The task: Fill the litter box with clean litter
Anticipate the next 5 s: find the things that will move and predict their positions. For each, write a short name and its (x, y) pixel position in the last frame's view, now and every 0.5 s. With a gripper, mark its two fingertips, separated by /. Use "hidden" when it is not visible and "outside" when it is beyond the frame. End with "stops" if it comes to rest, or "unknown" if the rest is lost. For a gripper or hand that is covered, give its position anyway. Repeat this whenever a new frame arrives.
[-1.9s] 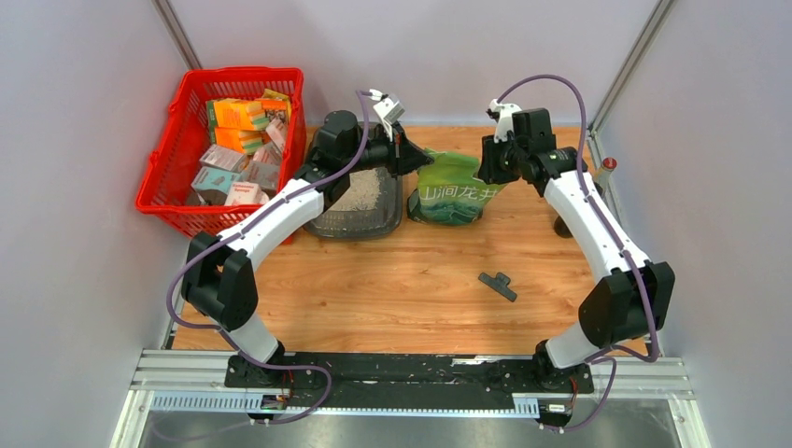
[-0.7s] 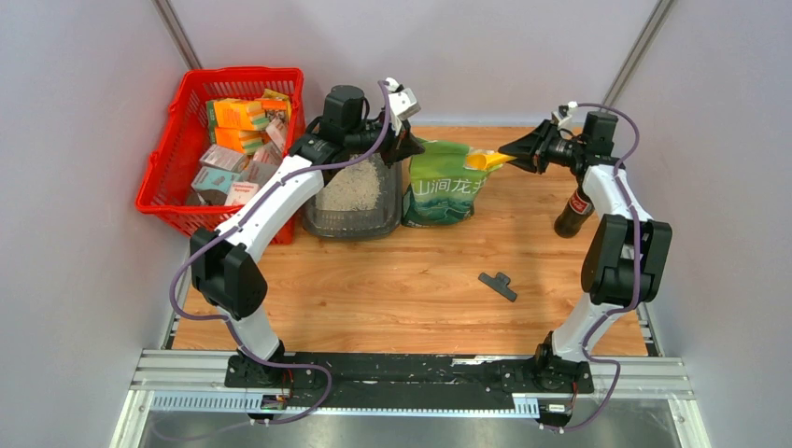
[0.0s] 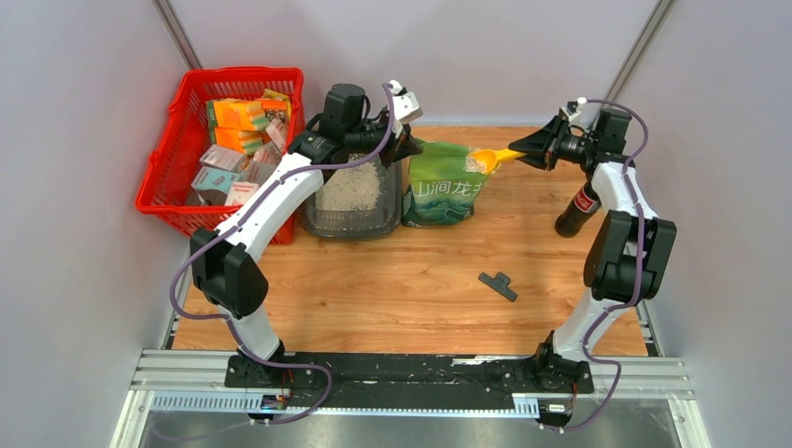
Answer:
yellow plastic scoop: (495, 157) (497, 155) (497, 153) (499, 151) (500, 149) (503, 145) (504, 144) (501, 145) (497, 145) (471, 151) (438, 151)
robot's left gripper: (421, 149)/(421, 149) (420, 149)/(420, 149) (419, 146)/(419, 146) (419, 146)/(419, 146) (416, 144)/(416, 144) (416, 143)/(416, 143) (415, 140)/(415, 140) (402, 128)/(406, 134) (393, 133)/(398, 139) (372, 143)/(377, 150) (344, 158)/(350, 165)
robot's right gripper: (510, 146)/(511, 151) (516, 143)/(516, 148) (520, 133)/(521, 138) (520, 141)/(520, 146) (526, 135)/(525, 141) (534, 132)/(533, 138) (534, 132)/(533, 137) (531, 131)/(530, 137) (529, 130)/(528, 136) (500, 136)/(499, 142) (467, 133)/(467, 139)

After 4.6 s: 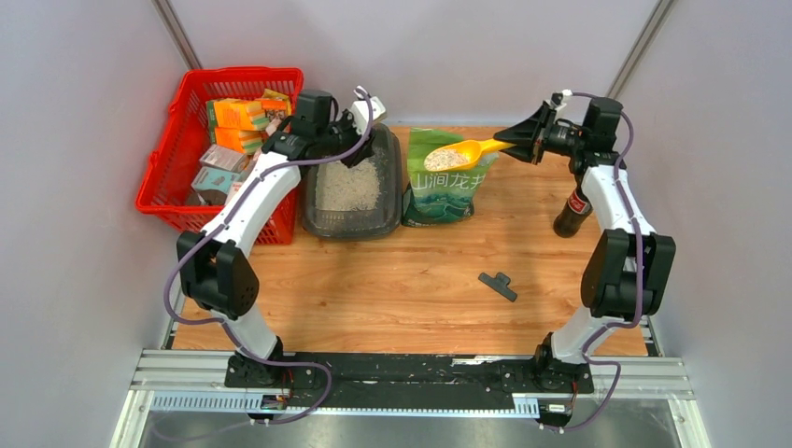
yellow plastic scoop: (465, 152) (431, 151) (401, 156) (377, 159) (374, 146) (381, 133) (456, 66) (477, 98) (495, 134) (497, 144) (484, 145)
robot's left gripper: (368, 146)/(373, 152) (341, 162)/(346, 170) (329, 184)/(334, 192) (327, 197)/(332, 205) (330, 198)/(335, 207) (349, 177)/(354, 187) (393, 129)/(401, 142) (417, 136)/(426, 147) (434, 150)/(434, 150) (437, 148)/(437, 148) (438, 161)/(438, 161)
robot's right gripper: (494, 136)/(493, 142) (460, 132)/(460, 139) (409, 136)/(410, 142) (395, 141)/(397, 145) (391, 138)/(395, 138) (374, 140)/(378, 136) (458, 61)/(465, 58) (502, 94)/(510, 91) (511, 127)/(516, 123) (509, 138)/(514, 132) (485, 137)/(488, 130)

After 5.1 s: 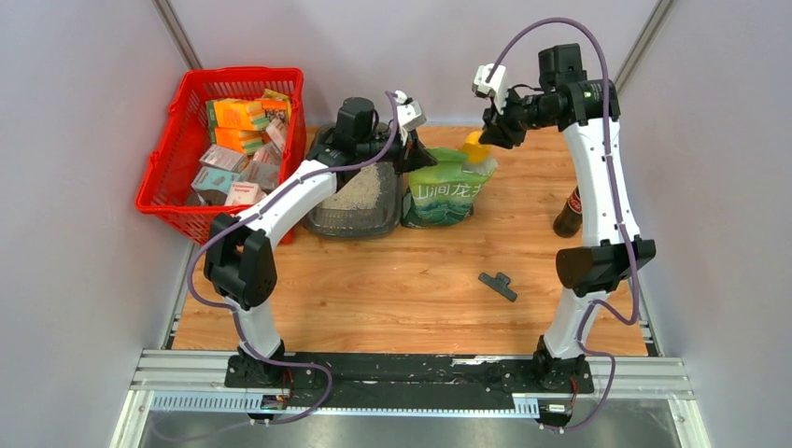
yellow plastic scoop: (479, 146) (482, 163) (478, 171) hidden (473, 177) (482, 173) (490, 167) (493, 166) stops
robot's right gripper: (482, 140)/(485, 132) (484, 156)/(488, 151) (476, 166)/(482, 165) (468, 173)/(474, 174) (470, 170)/(473, 174) (496, 160)/(498, 164) (506, 153)/(508, 157) (512, 156)/(512, 162) (514, 151)/(514, 156) (518, 151)/(519, 156) (523, 150)/(524, 155)

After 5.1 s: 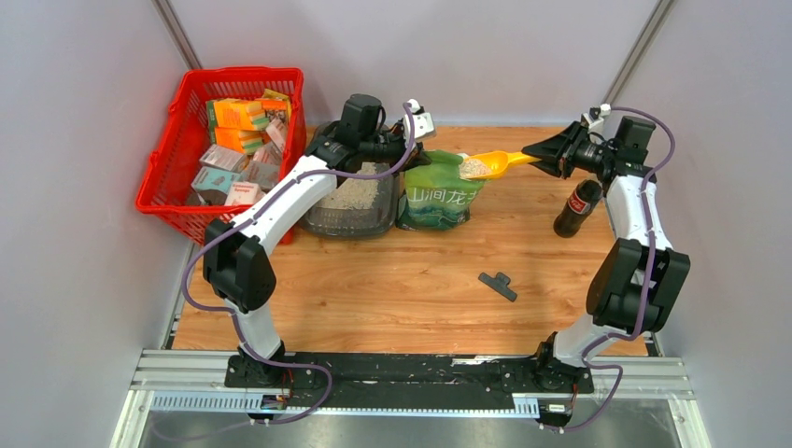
yellow plastic scoop: (497, 162) (499, 159) (497, 155) (456, 150) (409, 137) (384, 130) (378, 129) (427, 107) (508, 75) (498, 155) (485, 163)
robot's left gripper: (430, 161)/(430, 161) (429, 157)/(429, 157) (426, 149)/(426, 149) (397, 131)/(407, 145) (320, 123)/(337, 138) (314, 149)/(330, 165) (323, 155)/(337, 172) (370, 146)/(379, 163) (420, 147)/(425, 158) (427, 159)/(427, 159) (428, 164)/(428, 164)
robot's right gripper: (524, 150)/(524, 155) (529, 146)/(529, 152) (531, 143)/(530, 149) (487, 134)/(486, 139) (435, 118)/(435, 123) (400, 114)/(403, 117) (392, 117)/(398, 115) (405, 85)/(412, 80) (519, 73)/(527, 69) (512, 147)/(517, 141) (497, 152)/(500, 145)

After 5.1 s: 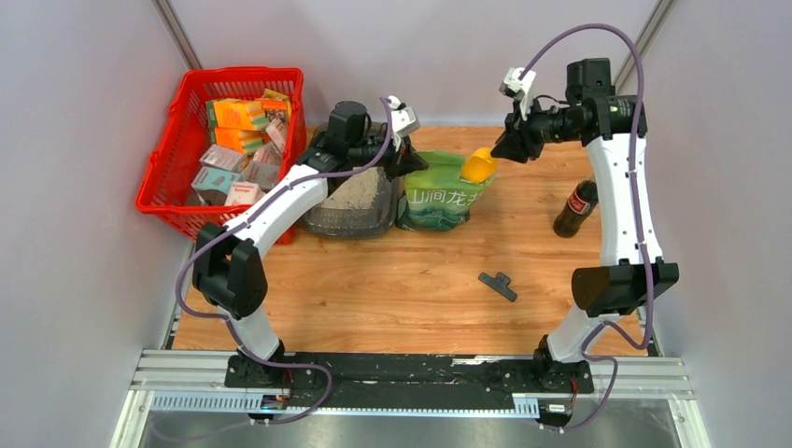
robot's right gripper: (493, 153)/(496, 146) (481, 172)/(487, 168) (471, 173)/(478, 172) (461, 178)/(468, 179) (474, 172)/(477, 176) (498, 162)/(500, 166) (506, 157)/(506, 162) (510, 163)/(510, 169) (514, 159)/(514, 164) (520, 156)/(520, 161) (525, 155)/(524, 160)

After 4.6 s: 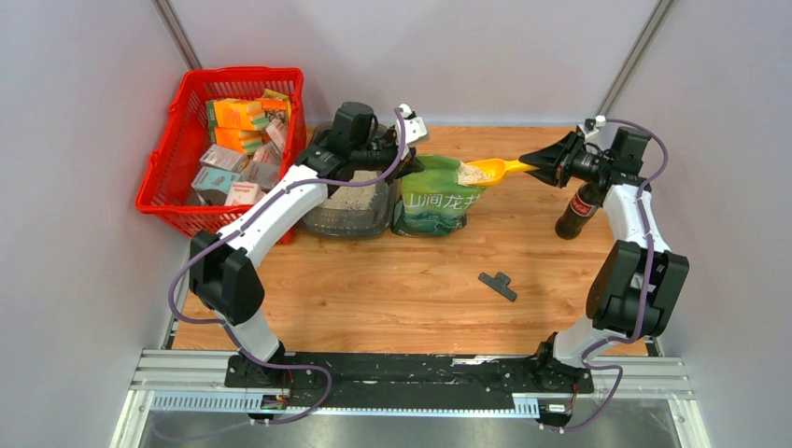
yellow plastic scoop: (494, 170) (496, 162) (497, 154) (455, 143) (406, 142) (386, 141) (407, 139) (429, 138) (453, 200) (474, 272) (474, 274)
robot's left gripper: (423, 167)/(423, 167) (420, 161)/(420, 161) (418, 155)/(418, 155) (383, 128)/(393, 140) (326, 132)/(339, 147) (317, 166)/(330, 182) (323, 164)/(335, 180) (338, 155)/(350, 172) (391, 159)/(400, 180) (408, 146)/(419, 164) (409, 146)/(420, 164)
robot's right gripper: (521, 158)/(520, 164) (527, 154)/(526, 159) (530, 143)/(529, 149) (487, 126)/(486, 132) (422, 123)/(422, 128) (404, 123)/(408, 126) (379, 124)/(384, 120) (425, 123)/(430, 118) (491, 192)/(496, 188) (489, 254)/(493, 253) (488, 234)/(505, 230)

